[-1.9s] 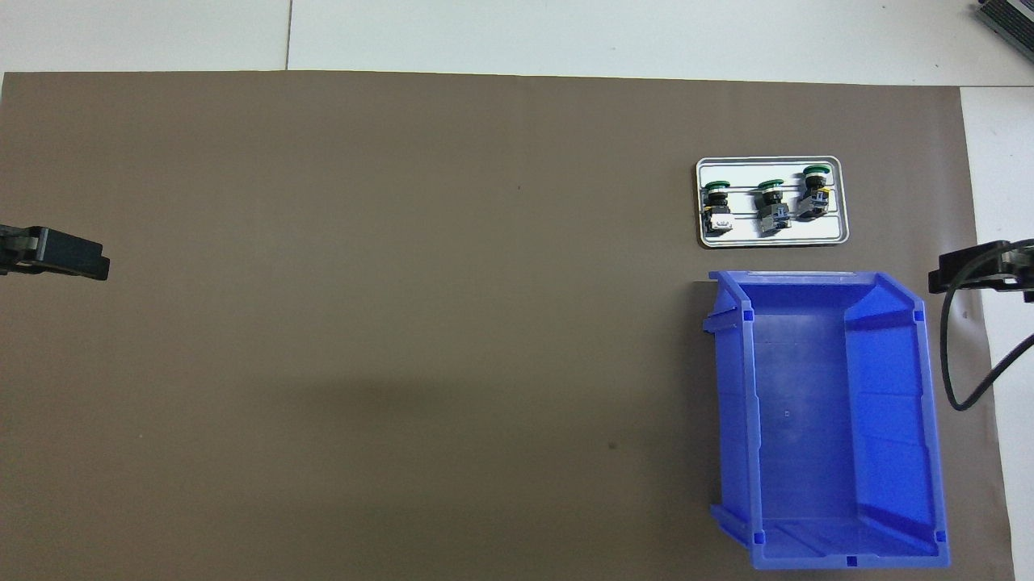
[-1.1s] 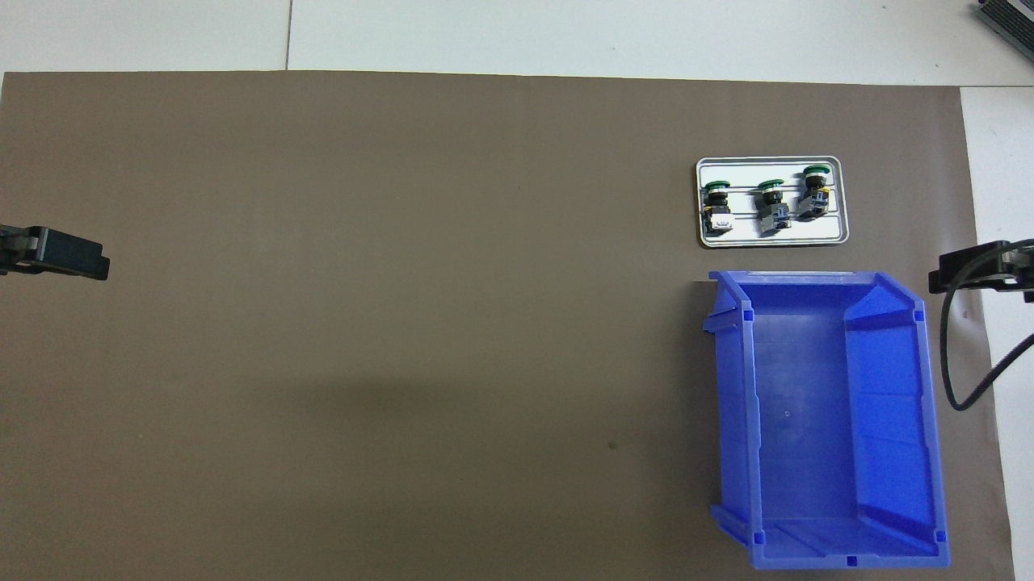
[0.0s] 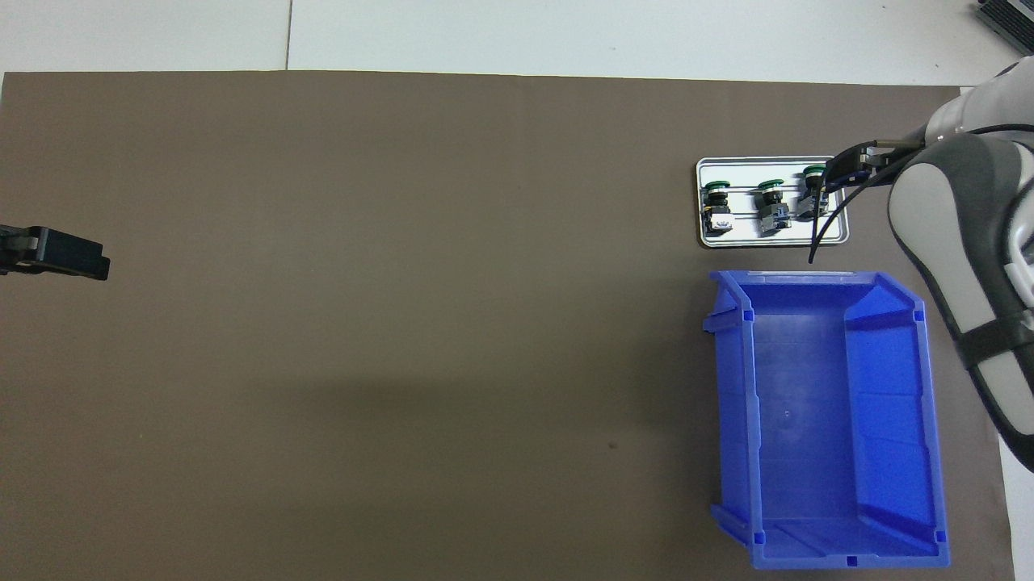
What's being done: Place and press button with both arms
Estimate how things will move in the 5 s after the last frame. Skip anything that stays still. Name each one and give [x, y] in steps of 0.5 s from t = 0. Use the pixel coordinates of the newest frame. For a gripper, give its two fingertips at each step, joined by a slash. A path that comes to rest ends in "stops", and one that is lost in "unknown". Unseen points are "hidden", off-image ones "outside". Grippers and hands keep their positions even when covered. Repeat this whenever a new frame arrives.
green push button: [772, 207] [772, 207] [772, 207] [778, 196] [784, 186] [775, 156] [663, 161] [593, 202] [540, 251] [487, 299] hidden
robot's right gripper: [896, 190]/[828, 185] [826, 183]/[768, 185] [800, 205]/[747, 210] [787, 209]/[755, 213] [787, 195]/[769, 197] [799, 160]/[777, 155] [673, 174]/[657, 157] [532, 226]/[526, 204] [470, 277]/[467, 256] [468, 315]/[466, 296] [475, 330]/[471, 285]

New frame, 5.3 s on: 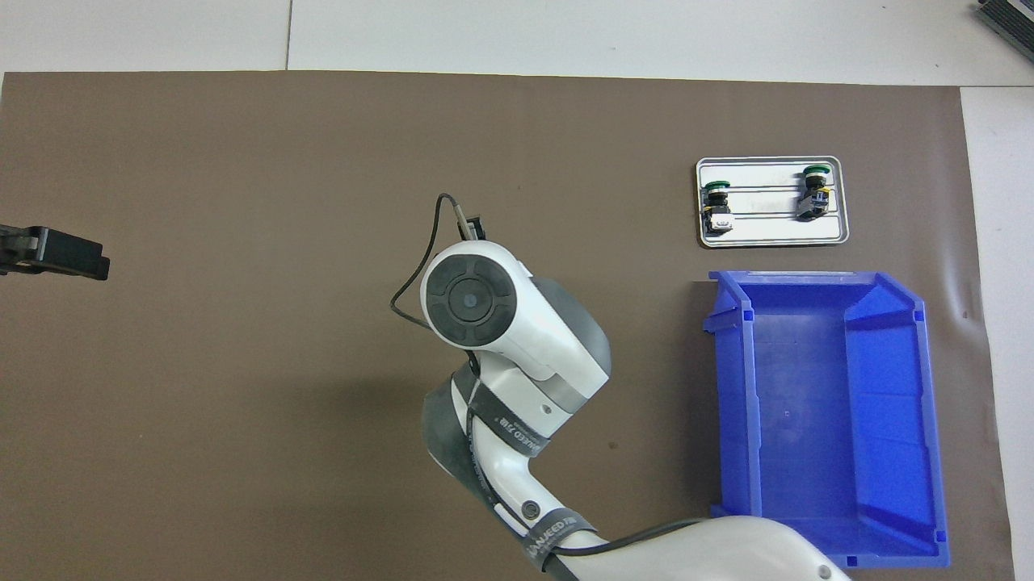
robot's left gripper: [96, 268]/[1, 263] [96, 268]/[1, 263] [127, 267]/[33, 258] [181, 243]/[101, 211] [288, 272]/[236, 218] [404, 294]/[376, 231] [465, 320]/[446, 262] [494, 327]/[479, 273] [503, 327]/[489, 275] [503, 325]/[490, 277] [502, 309]/[495, 286]
robot's right gripper: [493, 303]/[479, 242] [628, 240]/[589, 183] [797, 204]/[733, 165] [930, 222]/[848, 194] [1029, 253]/[936, 233] [1007, 268]/[916, 257] [999, 274]/[909, 264] [1008, 289]/[917, 277] stops

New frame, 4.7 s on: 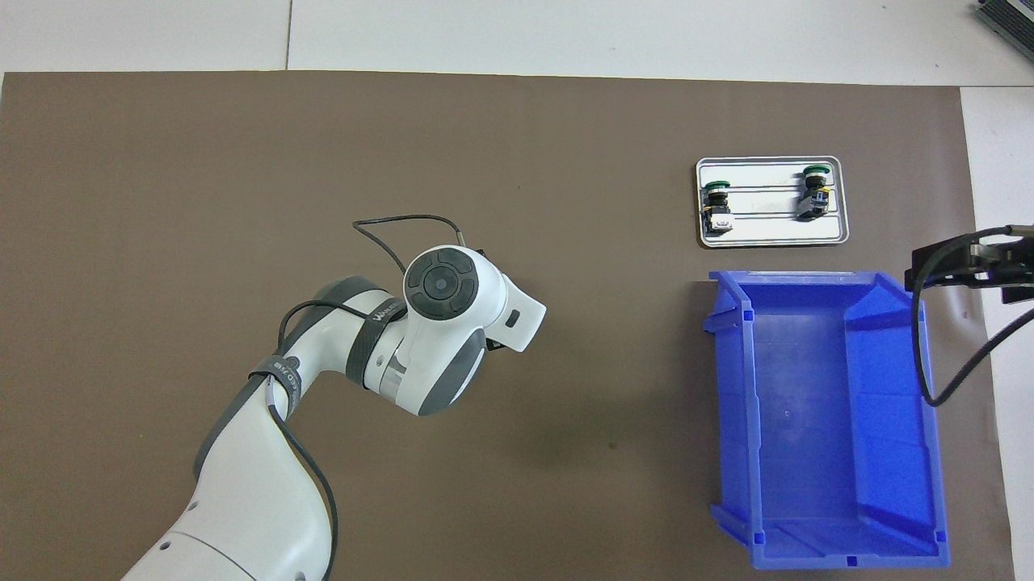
green push button: hidden hidden hidden [401, 260] [393, 259] [389, 260] [404, 269] [421, 284] [415, 315] [413, 336] [412, 339]
robot's left gripper: [502, 318]/[492, 285] [501, 306]/[494, 283] [487, 288]/[478, 264] [426, 271]/[416, 248] [402, 262]/[393, 241] [400, 263]/[389, 242] [419, 273]/[407, 250] [435, 284]/[422, 261] [427, 317]/[415, 293] [426, 338]/[414, 314] [425, 342]/[414, 318]

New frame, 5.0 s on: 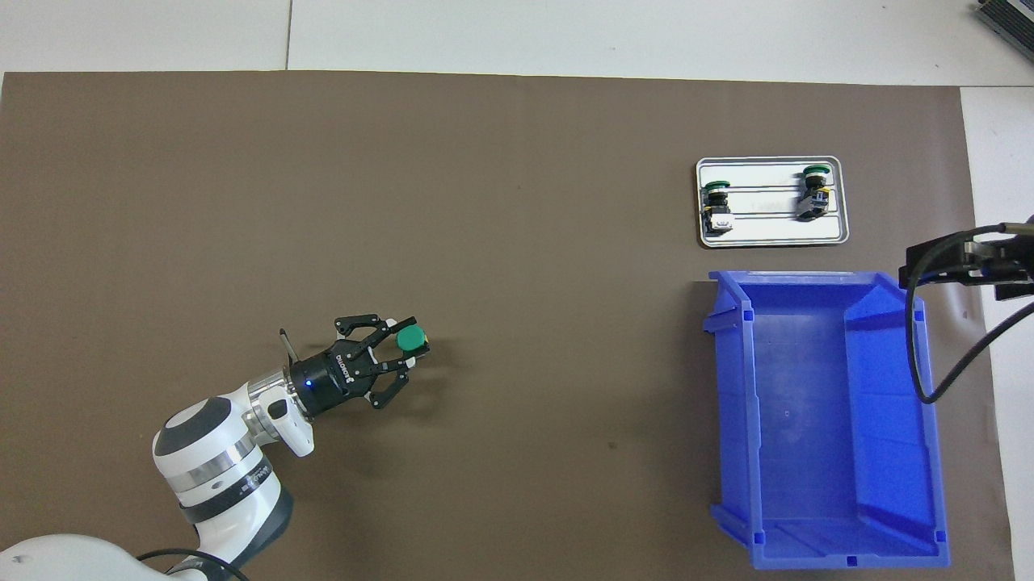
robot's left gripper: [425, 342]/[414, 318] [426, 345]/[412, 318] [423, 360]/[396, 308] [401, 364]/[377, 312] [352, 370]/[333, 316] [303, 350]/[288, 300] [254, 332]/[237, 281] [264, 315]/[239, 269] [327, 304]/[283, 268] [370, 317]/[358, 311] [393, 335]/[392, 335]

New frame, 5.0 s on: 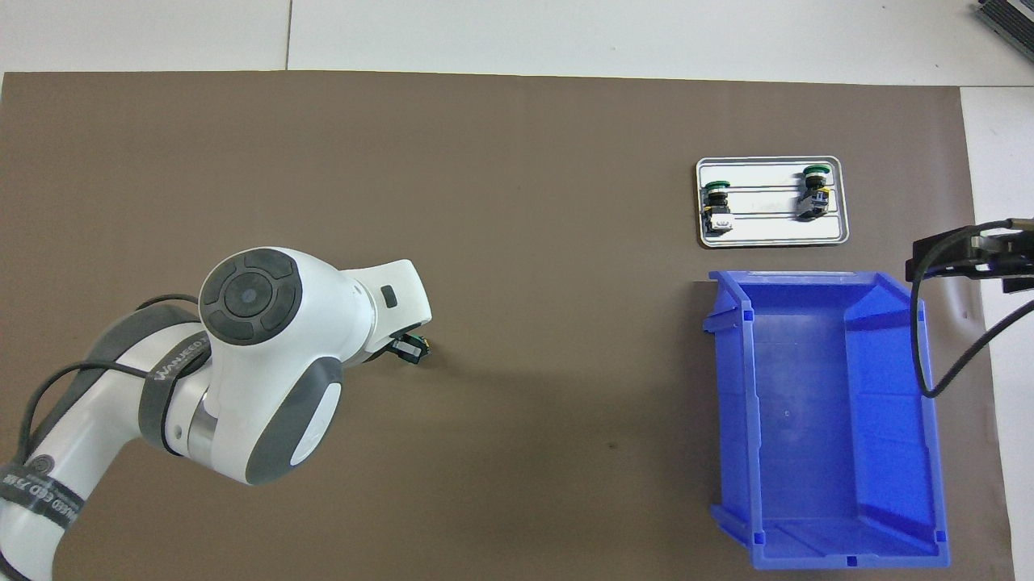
robot's left gripper: [394, 336]/[393, 336] [398, 338]/[397, 338] [410, 334]/[410, 334] [407, 335]/[407, 335] [386, 318]/[382, 316] [327, 296]/[268, 287] [220, 258]/[146, 256] [108, 247]/[18, 247] [102, 253]/[11, 252] [103, 262]/[12, 261] [99, 264]/[7, 262]
robot's right gripper: [1005, 282]/[913, 271] [1005, 282]/[913, 272] [1005, 282]/[913, 272] [1005, 282]/[913, 272] [1005, 282]/[913, 272] [988, 272]/[897, 267] [802, 255]/[719, 257] [550, 290]/[476, 294] [455, 329]/[388, 342] [438, 328]/[381, 345] [433, 341]/[377, 360]

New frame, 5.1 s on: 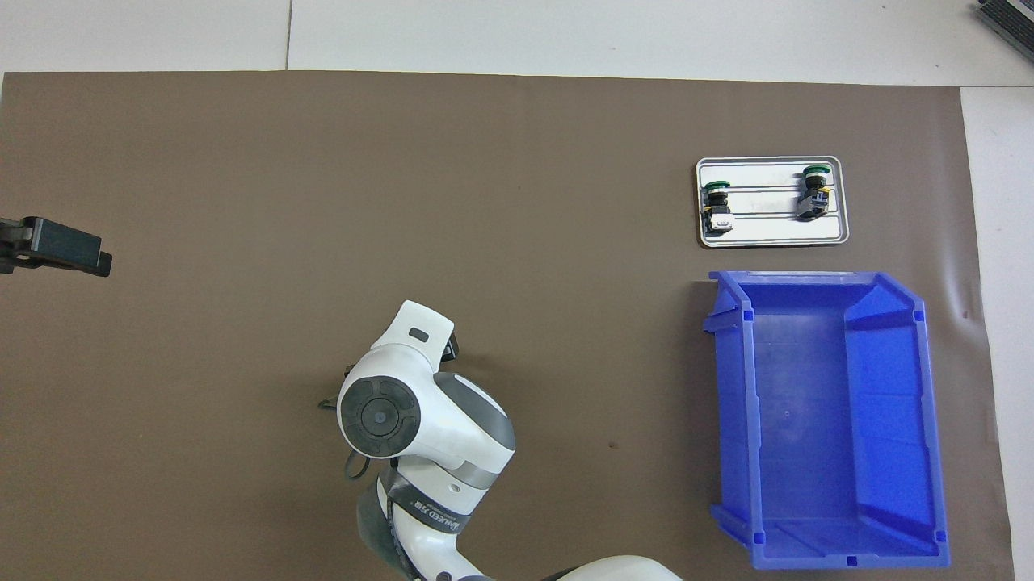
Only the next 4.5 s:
green push button: hidden hidden hidden hidden [607, 208] [762, 245] [832, 279] [818, 308] [804, 322] [792, 330]
robot's left gripper: [98, 264]/[6, 262] [98, 264]/[6, 262] [98, 264]/[6, 262] [98, 264]/[6, 262] [90, 265]/outside [74, 267]/outside stops
robot's right gripper: [435, 342]/[379, 360] [431, 344]/[386, 358] [429, 348]/[405, 356] [458, 297]/[430, 302] [621, 218]/[588, 223] [815, 244]/[784, 253] [836, 295]/[811, 303] [823, 315]/[800, 323] [809, 325]/[787, 333] [815, 326]/[780, 337]

